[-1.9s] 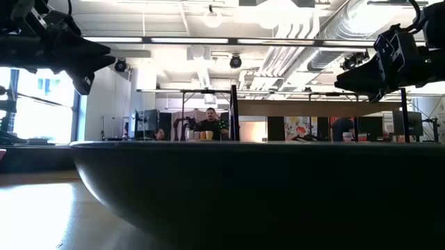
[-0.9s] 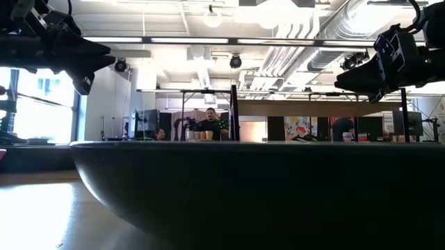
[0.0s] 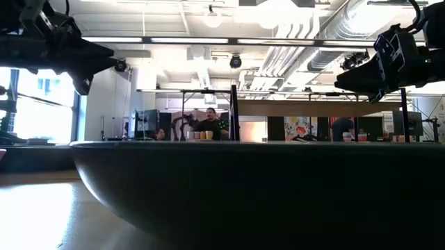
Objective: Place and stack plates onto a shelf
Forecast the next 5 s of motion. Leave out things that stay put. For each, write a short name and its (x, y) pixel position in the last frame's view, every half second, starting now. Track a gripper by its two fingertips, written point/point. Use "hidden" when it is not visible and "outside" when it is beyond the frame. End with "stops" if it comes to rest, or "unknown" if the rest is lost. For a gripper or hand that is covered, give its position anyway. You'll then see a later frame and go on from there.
robot's left gripper: (118, 62)/(115, 56) (118, 55)/(116, 48) (120, 49)/(120, 40) (107, 20)/(106, 11) outside outside (134, 13)/(136, 8) (134, 19)/(137, 13) (135, 28)/(137, 23) stops
robot's right gripper: (337, 81)/(335, 86) (337, 81)/(335, 86) (335, 73)/(333, 80) (344, 21)/(341, 31) outside (318, 6)/(320, 19) (319, 61)/(328, 72) (332, 111)/(343, 118) (352, 149)/(363, 152) (365, 170)/(374, 170) (371, 161)/(372, 161)

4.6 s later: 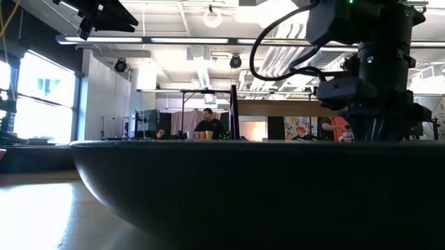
dark green plate: hidden hidden (391, 123) (382, 95) (353, 62) (319, 62) (327, 81) (337, 89) (341, 92) stops
robot's right gripper: (366, 171)/(372, 171) (368, 155)/(368, 155) (353, 117)/(353, 117) (339, 66)/(339, 66) (317, 36)/(317, 36) (303, 50)/(303, 50) (318, 74)/(318, 74) (327, 85)/(327, 85) (329, 89)/(329, 89) stops

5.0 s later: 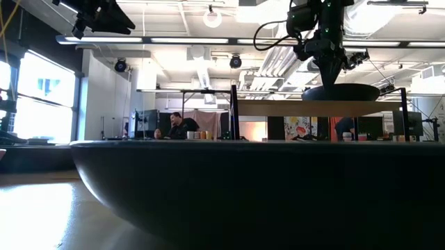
robot's left gripper: (132, 32)/(135, 28) (132, 32)/(135, 28) (131, 32)/(135, 28) (131, 32)/(135, 28) (131, 32)/(135, 28) (131, 32)/(135, 28) (134, 31)/(137, 27) (136, 31)/(138, 26) (124, 58)/(126, 51) (114, 85)/(120, 78) (101, 119)/(109, 114)
robot's right gripper: (327, 91)/(327, 91) (327, 95)/(327, 95) (329, 98)/(329, 98) (327, 92)/(327, 92) (325, 93)/(326, 93) (318, 83)/(320, 83) (296, 46)/(297, 52) (275, 19)/(274, 29) (269, 23)/(270, 32) (292, 46)/(292, 53) (301, 51)/(300, 57)

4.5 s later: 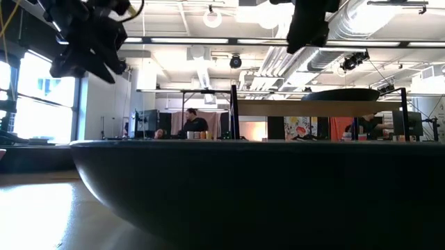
dark green plate: (56, 158) (56, 158) (56, 158) (55, 156) (54, 151) (52, 151) (51, 155) (46, 156) (44, 147) (70, 123) (108, 97)
robot's left gripper: (114, 85)/(120, 78) (101, 119)/(109, 114) (92, 141)/(101, 139) (89, 156)/(99, 154) (84, 164)/(94, 163) (78, 165)/(88, 164) (79, 164)/(82, 163) (84, 149)/(84, 149) (65, 138)/(65, 138) (91, 93)/(91, 93) (101, 67)/(101, 67)
robot's right gripper: (292, 46)/(292, 53) (301, 51)/(300, 57) (301, 51)/(300, 57) (301, 51)/(300, 57) (301, 51)/(300, 57) (301, 51)/(300, 57) (294, 47)/(293, 53) (292, 49)/(291, 55) (290, 49)/(290, 55) (278, 55)/(282, 63) (248, 45)/(255, 55)

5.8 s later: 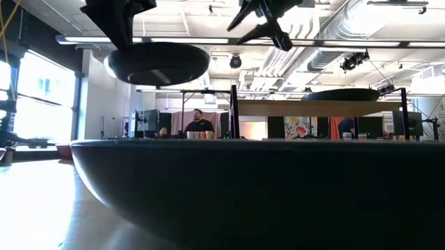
dark green plate: (157, 64) (166, 63) (175, 62) (185, 57) (191, 54) (193, 53) (192, 54) (198, 63) (217, 66) (251, 51) (287, 43)
robot's left gripper: (131, 54)/(131, 54) (135, 56)/(135, 56) (136, 56)/(136, 56) (143, 54)/(143, 54) (150, 52)/(150, 52) (152, 51)/(149, 52) (150, 52)/(140, 53) (155, 51)/(147, 53) (162, 39)/(158, 41) (163, 39)/(161, 41) (163, 49)/(162, 52)
robot's right gripper: (229, 33)/(236, 43) (233, 44)/(241, 54) (228, 52)/(237, 62) (229, 55)/(238, 64) (232, 60)/(234, 62) (233, 61)/(233, 61) (233, 61)/(233, 61) (238, 68)/(238, 68) (256, 70)/(256, 70) (284, 51)/(284, 51) (318, 41)/(318, 41)

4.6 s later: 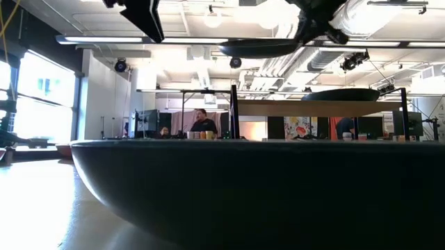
dark green plate: (259, 48) (294, 42) (310, 54) (327, 66) (339, 75) (335, 85) (335, 89) (337, 90) (337, 92) stops
robot's left gripper: (164, 41)/(162, 43) (163, 51)/(162, 54) (158, 57)/(158, 60) (152, 62)/(152, 65) (150, 67)/(150, 70) (150, 67)/(150, 70) (150, 67)/(150, 70) (150, 67)/(150, 70) (150, 67)/(150, 70) (152, 70)/(152, 72) (157, 73)/(156, 73)
robot's right gripper: (293, 50)/(293, 50) (323, 41)/(323, 41) (339, 63)/(339, 63) (362, 66)/(362, 66) (370, 74)/(370, 74) (366, 85)/(366, 85) (368, 88)/(368, 88) (365, 87)/(371, 89) (368, 82)/(374, 85) (353, 68)/(358, 71) (321, 27)/(323, 33)

